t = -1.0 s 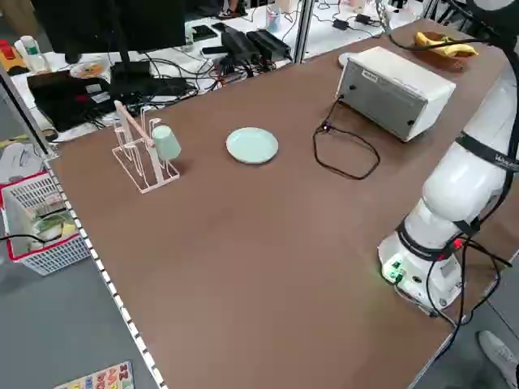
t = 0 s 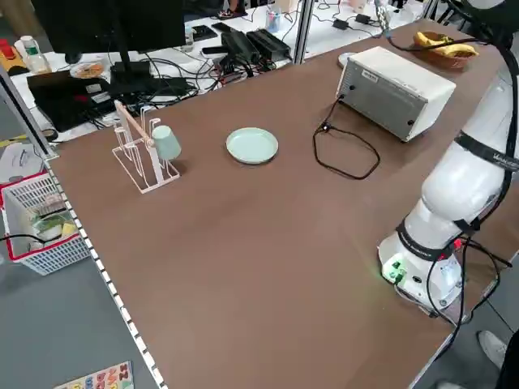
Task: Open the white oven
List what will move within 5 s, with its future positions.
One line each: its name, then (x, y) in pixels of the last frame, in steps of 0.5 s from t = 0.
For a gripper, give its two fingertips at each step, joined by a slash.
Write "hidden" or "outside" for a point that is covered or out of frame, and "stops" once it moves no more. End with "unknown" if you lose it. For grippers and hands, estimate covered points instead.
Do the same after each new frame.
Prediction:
black robot gripper: outside (351, 19)/(400, 10) (362, 28)/(411, 26) (378, 45)/(426, 51) (383, 59)/(423, 62) (383, 64)/(423, 64) (383, 70)/(422, 66) (384, 72)/(423, 67) (384, 72)/(426, 68) (384, 72)/(428, 70) (382, 70)/(434, 68)

